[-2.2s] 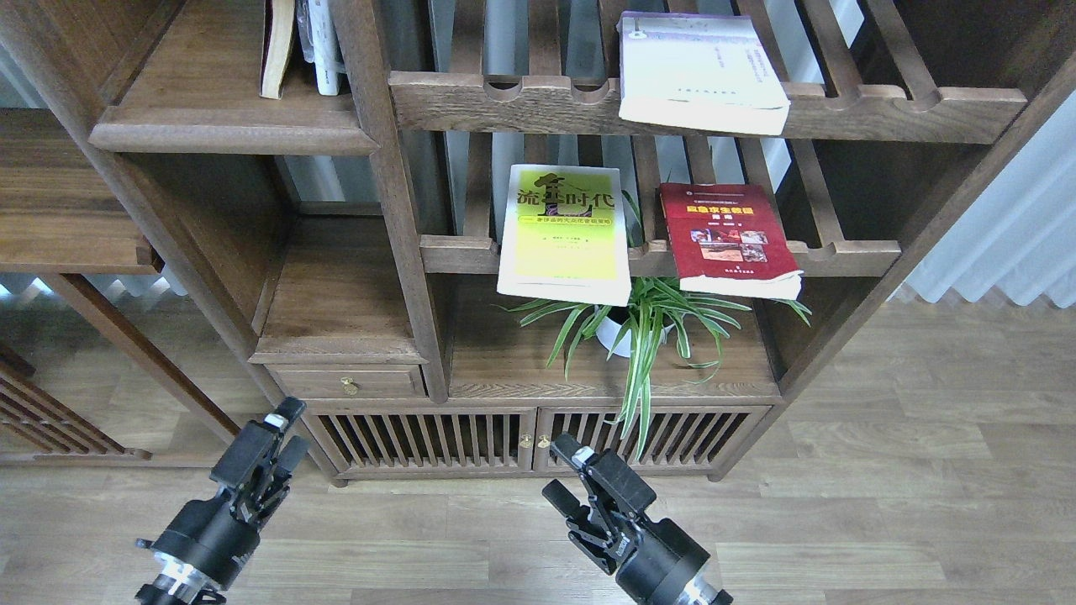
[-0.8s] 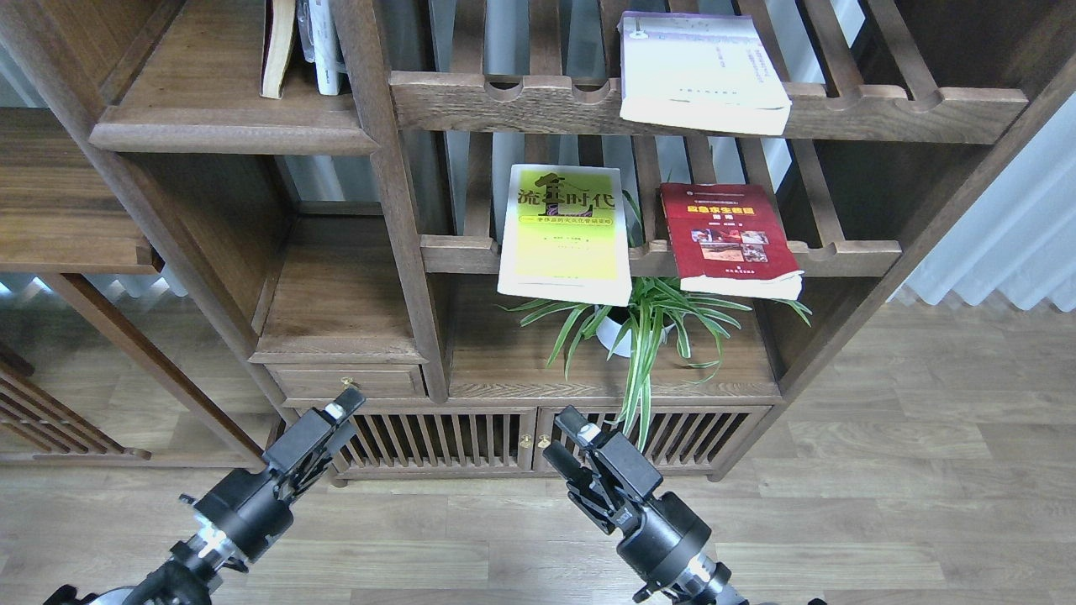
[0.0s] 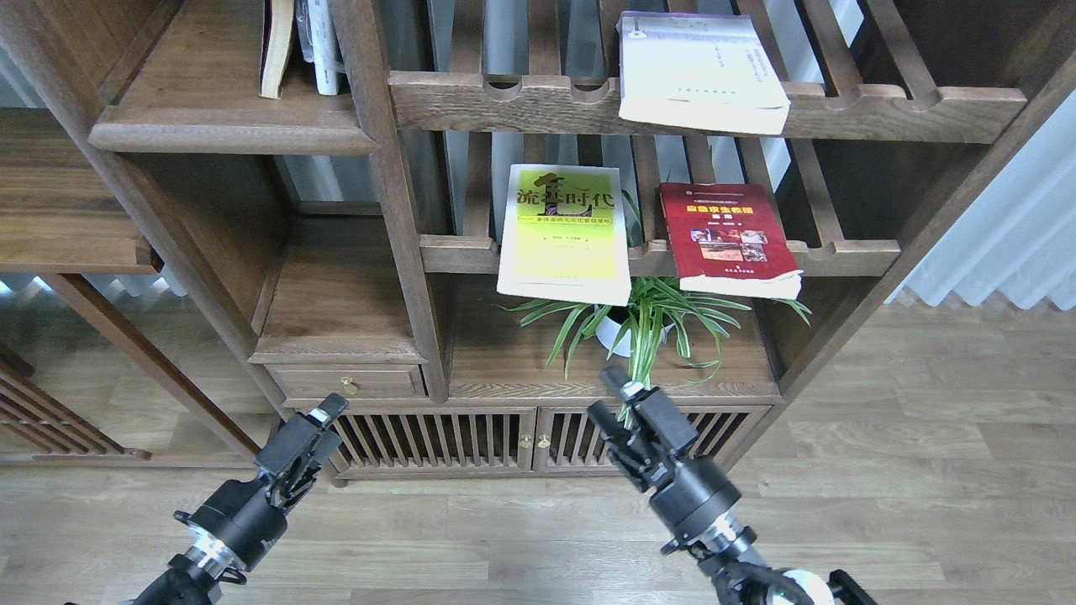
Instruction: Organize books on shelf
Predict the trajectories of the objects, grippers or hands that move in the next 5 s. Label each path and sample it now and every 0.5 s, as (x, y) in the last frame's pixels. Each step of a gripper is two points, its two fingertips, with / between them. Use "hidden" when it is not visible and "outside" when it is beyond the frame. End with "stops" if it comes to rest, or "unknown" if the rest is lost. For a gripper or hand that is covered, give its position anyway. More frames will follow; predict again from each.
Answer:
robot's left gripper: (320, 393)/(380, 439) (314, 406)/(377, 445) (289, 401)/(355, 437) (282, 400)/(348, 435) (269, 403)/(336, 437) (264, 403)/(332, 435) (260, 401)/(329, 433) (260, 402)/(329, 433) (249, 399)/(319, 428) (232, 406)/(304, 433) (220, 423)/(292, 447)
robot's right gripper: (636, 358)/(574, 396) (651, 356)/(589, 389) (705, 313)/(642, 331) (756, 282)/(691, 288) (748, 279)/(684, 286) (748, 277)/(684, 284) (748, 261)/(684, 269) (748, 263)/(702, 268) (752, 260)/(717, 261) (748, 249)/(745, 249) (753, 244)/(750, 244)

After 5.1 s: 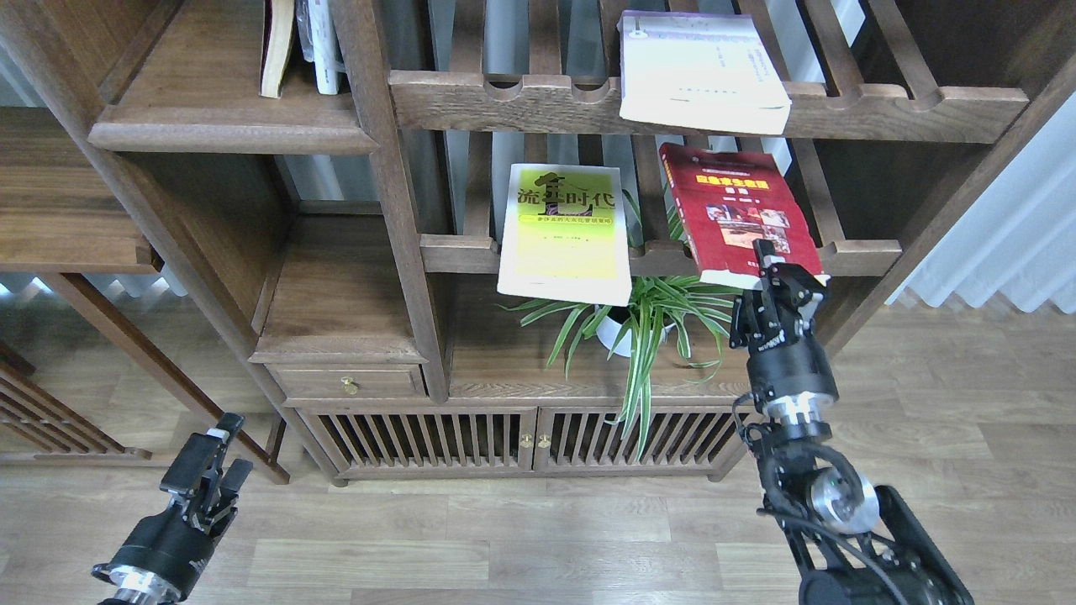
red book: (740, 217) (714, 263) (677, 319) (609, 397) (525, 473) (508, 486) (503, 498) (510, 501) (516, 502) (518, 501) (519, 514)
robot's left gripper: (220, 423)/(292, 447) (215, 439)/(285, 462) (216, 446)/(284, 473) (238, 403)/(300, 448) (303, 406)/(357, 462) (386, 429)/(434, 492) (432, 430)/(478, 500) (503, 462)/(526, 500) (497, 461)/(532, 520) (475, 466)/(519, 537) (461, 470)/(503, 541)
robot's right gripper: (761, 245)/(758, 245) (715, 300)/(713, 300) (664, 396)/(662, 396) (582, 478)/(580, 479) (567, 483)/(565, 484) (540, 509)/(538, 511) (529, 527)/(526, 529) (526, 530)/(523, 532) (526, 538)/(523, 540) (527, 545)/(524, 547) (538, 565)/(536, 567)

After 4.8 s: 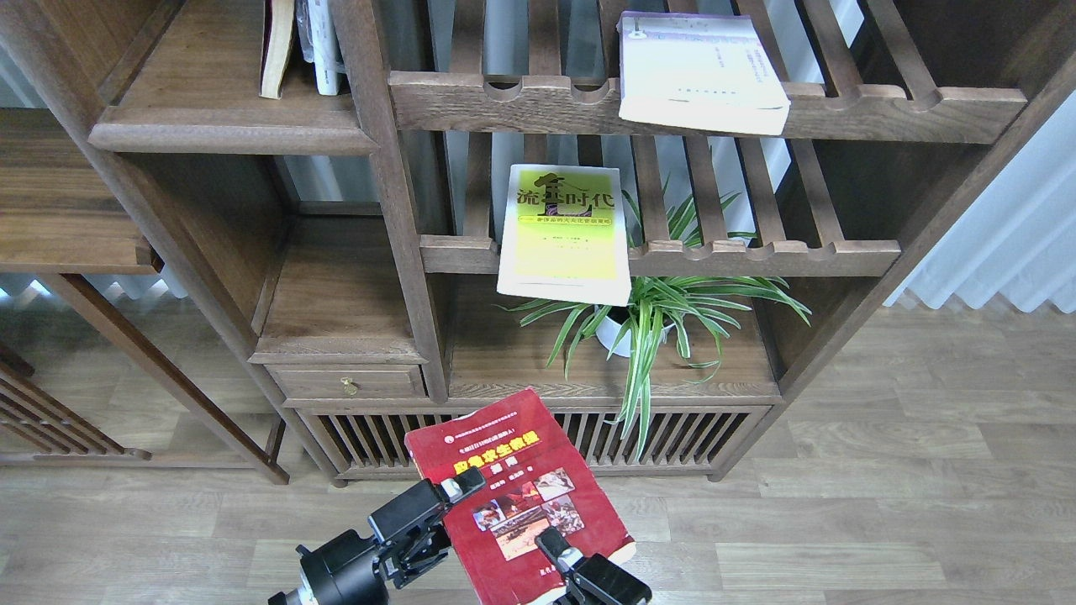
red book: (519, 503) (518, 525) (519, 526) (520, 526) (522, 527) (517, 531) (442, 546) (367, 562) (270, 560) (126, 535) (24, 478)
robot's left gripper: (463, 465)/(506, 536) (461, 485)/(496, 546) (466, 504)/(494, 558) (464, 497)/(494, 556) (478, 503)/(487, 519) (487, 512)/(488, 516) (450, 504)/(452, 507) (340, 555)/(342, 558) (199, 545)/(202, 548) (47, 555)/(51, 557) outside
robot's right gripper: (530, 555)/(528, 557) (531, 572)/(528, 574) (525, 577)/(523, 579) (526, 578)/(523, 581) (526, 580)/(524, 582) (527, 580)/(523, 584) (557, 586)/outside (590, 516)/(536, 573) (595, 492)/(540, 543) (585, 495)/(530, 547) (568, 520)/(515, 576)

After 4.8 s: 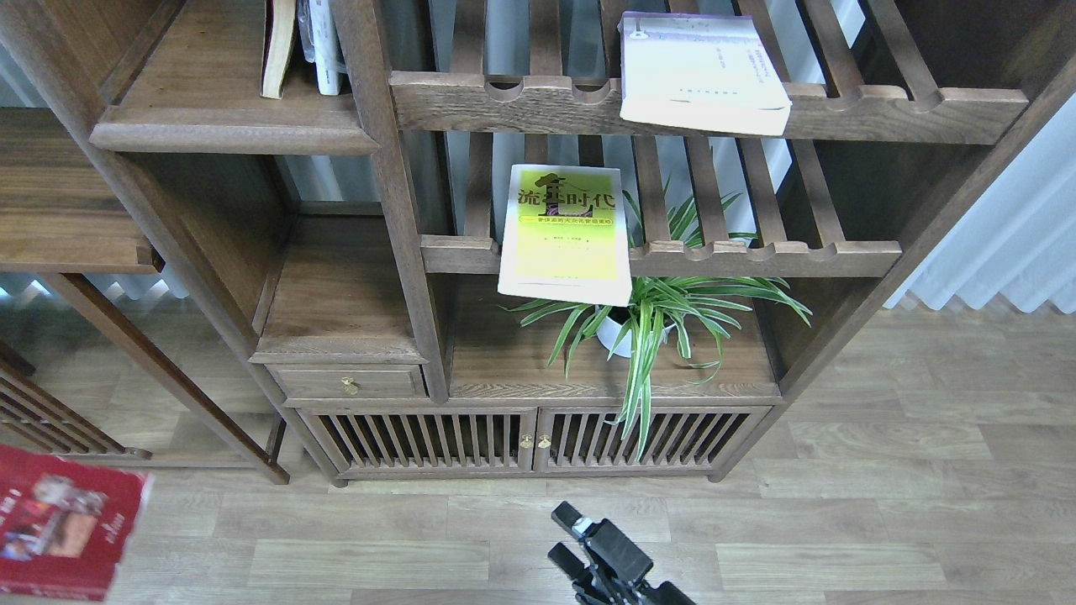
red book: (37, 519) (3, 412) hidden hidden hidden hidden hidden hidden hidden hidden (148, 0)
robot's right gripper: (573, 507)/(519, 561) (562, 536)/(510, 595) (549, 541)/(501, 603) (555, 538)/(508, 599) (558, 528)/(511, 589) (562, 530)/(514, 590) (563, 533)/(515, 593) (562, 536)/(514, 596) (562, 541)/(513, 601) stops

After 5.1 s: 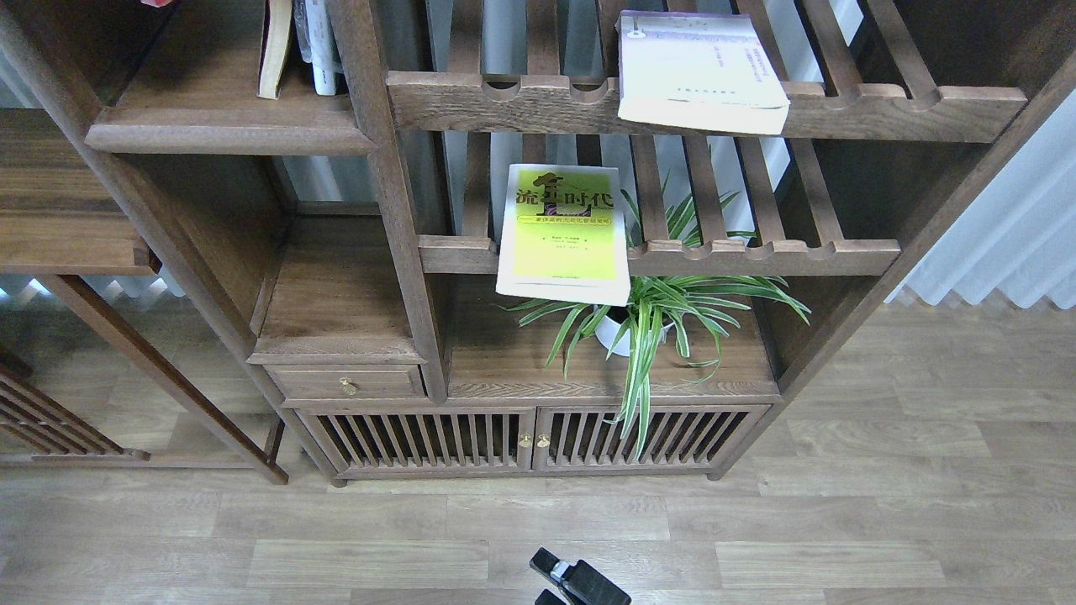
red book: (148, 0) hidden hidden hidden (212, 0) (217, 0) (221, 0) (222, 5) (225, 17) (239, 27) (239, 27)
robot's right gripper: (558, 546)/outside (557, 550)/outside (568, 561)/outside (565, 563)/outside (562, 563)/outside (564, 568)/outside (565, 565)/outside (565, 562)/outside (565, 563)/outside (565, 563)/outside (574, 533)/(521, 588)

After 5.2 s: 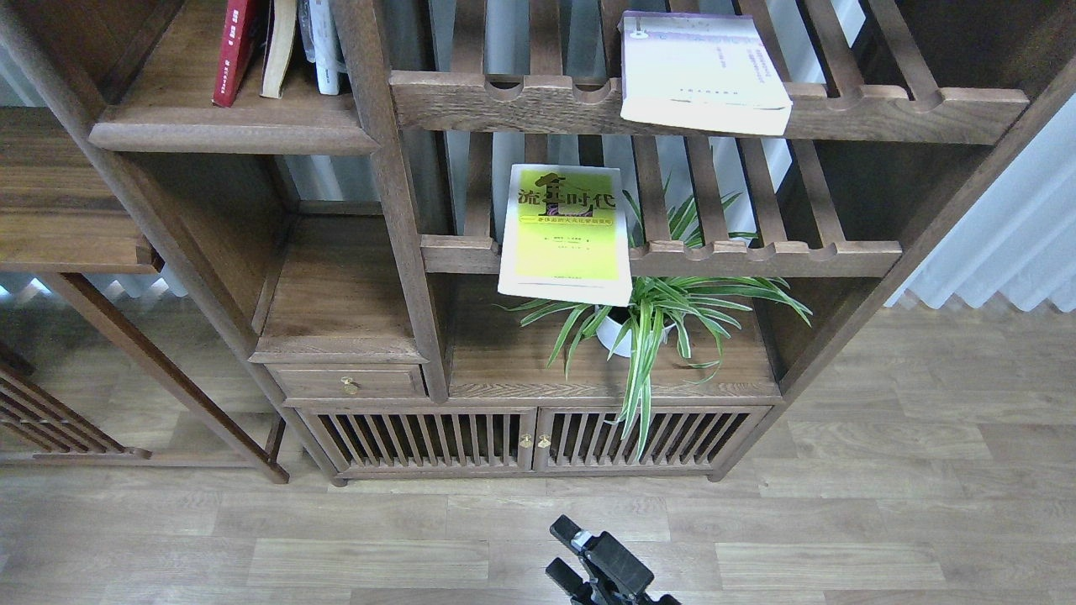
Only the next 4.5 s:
robot's left gripper: outside outside outside outside (195, 133)/(272, 196) (188, 181)/(263, 236) (150, 166)/(232, 222) (149, 166)/(232, 221) (147, 165)/(230, 221) (140, 162)/(225, 218)
robot's right gripper: (577, 512)/(522, 566) (578, 483)/(521, 533) (577, 471)/(519, 523) (594, 389)/(532, 439) (616, 283)/(545, 327) (689, 190)/(614, 222) (724, 118)/(645, 145) (728, 83)/(647, 108) (729, 82)/(676, 92) (738, 63)/(734, 63)

